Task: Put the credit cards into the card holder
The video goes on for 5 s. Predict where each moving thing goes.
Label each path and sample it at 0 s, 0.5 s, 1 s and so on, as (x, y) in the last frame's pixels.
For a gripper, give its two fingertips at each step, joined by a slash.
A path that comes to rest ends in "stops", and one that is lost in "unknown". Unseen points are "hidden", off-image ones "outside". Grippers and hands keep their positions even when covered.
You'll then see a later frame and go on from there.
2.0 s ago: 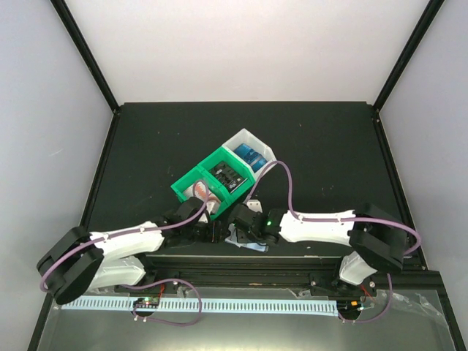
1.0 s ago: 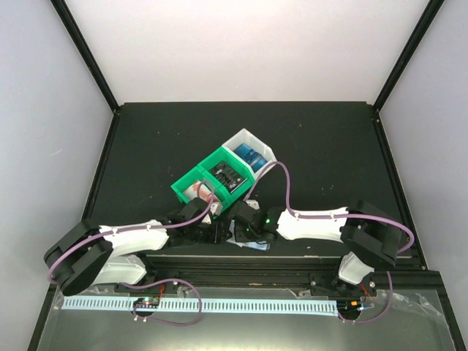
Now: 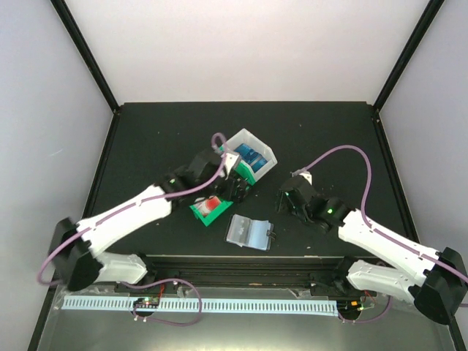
right gripper: (279, 196)/(279, 211) (284, 200)/(284, 216) (282, 201)/(282, 216) (281, 202)/(281, 217) (281, 203)/(281, 218) stops

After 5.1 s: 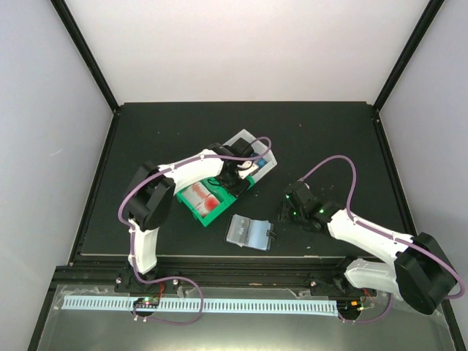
black VIP credit card: hidden hidden hidden hidden hidden (241, 173) (241, 181) (241, 185) (241, 187) (239, 201) (238, 226)
left gripper: (236, 195)/(245, 186) (236, 194)/(245, 186) (235, 193)/(244, 185) (235, 191)/(242, 183) (235, 186)/(239, 180) (236, 181)/(237, 176) (237, 187)/(237, 184) (238, 191)/(238, 188) (238, 193)/(238, 190) (236, 206)/(236, 203) (234, 231)/(234, 227)
right gripper: (279, 205)/(279, 220) (278, 206)/(278, 220) (278, 206)/(278, 221) (275, 203)/(275, 216) (268, 196)/(268, 206) (261, 190)/(261, 196) (255, 189)/(255, 193) (249, 189)/(249, 193) (246, 189)/(246, 192) (252, 202)/(252, 206) (257, 223)/(259, 236)

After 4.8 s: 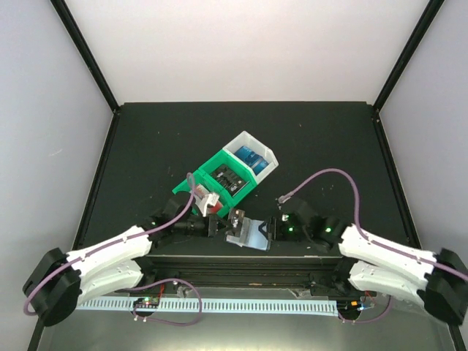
black VIP credit card: (235, 222) (240, 229) (241, 230) (243, 233) (245, 234) (245, 234) (246, 234) (247, 233) (247, 234) (250, 234) (253, 235)
left gripper: (231, 227)/(231, 224) (238, 234)/(238, 231) (241, 237)/(241, 233) (244, 236)/(243, 233) (246, 236)/(245, 232) (247, 236)/(246, 232) (248, 235)/(247, 232) (250, 234)/(249, 230) (247, 237)/(247, 233) (252, 237)/(252, 233) (254, 240)/(254, 235)
right gripper: (260, 225)/(260, 231) (252, 223)/(257, 239) (246, 223)/(256, 241) (246, 223)/(256, 241) (246, 223)/(256, 241) (246, 223)/(256, 241) (246, 223)/(257, 241) (247, 223)/(257, 241) (247, 224)/(257, 241) (250, 224)/(258, 241) (253, 224)/(259, 241)

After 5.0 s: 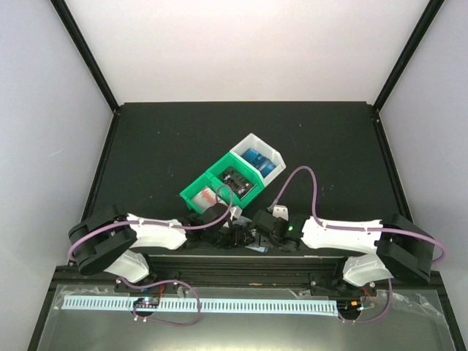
green and white three-compartment bin: (233, 181) (233, 181) (233, 181) (233, 181) (233, 181) (233, 181) (233, 181) (233, 181) (230, 178) (224, 169) (222, 164)
left gripper: (254, 240)/(254, 235) (253, 241)/(254, 235) (252, 242)/(255, 235) (251, 243)/(256, 235) (251, 241)/(258, 235) (252, 242)/(259, 235) (251, 243)/(259, 236) (251, 236)/(261, 229) (250, 219)/(258, 207) (238, 208)/(244, 195) (228, 208)/(233, 192)
right gripper: (253, 224)/(259, 241) (255, 225)/(260, 241) (257, 225)/(261, 241) (259, 225)/(262, 241) (260, 225)/(263, 241) (261, 225)/(264, 240) (264, 224)/(266, 238) (268, 222)/(269, 237) (274, 223)/(273, 237) (274, 226)/(273, 238) (274, 228)/(275, 243)

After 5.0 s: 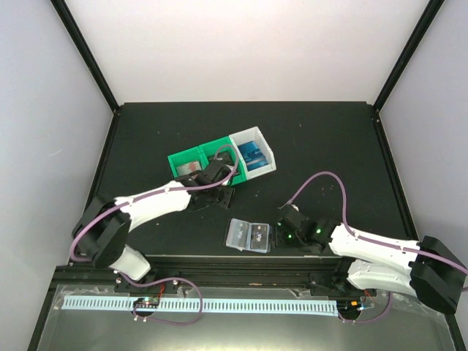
black card holder with clear sleeves: (248, 236) (248, 236) (249, 236) (252, 236) (252, 237) (251, 236) (247, 235) (242, 235) (238, 236) stops
left gripper: (227, 208)/(233, 192) (228, 235)/(233, 224) (232, 243)/(238, 233) (234, 246)/(239, 236) (235, 247)/(241, 236) (232, 244)/(237, 233) (218, 241)/(220, 227) stops
right gripper: (274, 228)/(275, 243) (269, 230)/(271, 246) (266, 227)/(270, 244) (269, 227)/(274, 243) (271, 227)/(275, 242) (267, 224)/(272, 239) (262, 218)/(265, 233) (252, 219)/(254, 233) (239, 220)/(242, 234) (231, 219)/(235, 232) (242, 220)/(244, 233)

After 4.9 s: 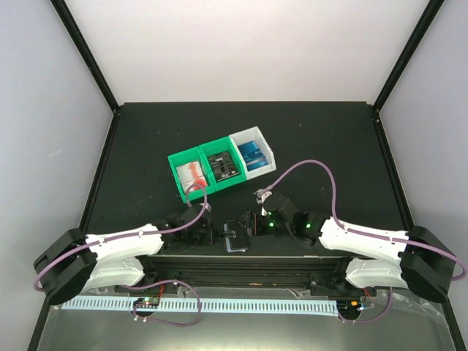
black card holder with clear sleeves: (236, 236) (236, 236) (233, 236) (232, 236) (232, 237) (230, 234) (232, 233) (259, 217) (277, 221) (257, 228) (256, 229)
left gripper: (217, 241)/(218, 230) (220, 240)/(221, 232) (220, 239)/(221, 230) (220, 239)/(221, 230) (220, 239)/(221, 230) (219, 239)/(220, 230) (219, 239)/(220, 230) (207, 238)/(208, 221) (201, 218)/(200, 200) (195, 214)/(197, 196) (205, 219)/(209, 205)
right gripper: (241, 219)/(243, 232) (248, 226)/(250, 241) (243, 226)/(245, 241) (240, 227)/(242, 242) (238, 229)/(240, 243) (230, 230)/(232, 240) (240, 227)/(242, 240) (249, 207)/(253, 227) (238, 203)/(238, 217) (221, 207)/(220, 221) (245, 209)/(248, 226)

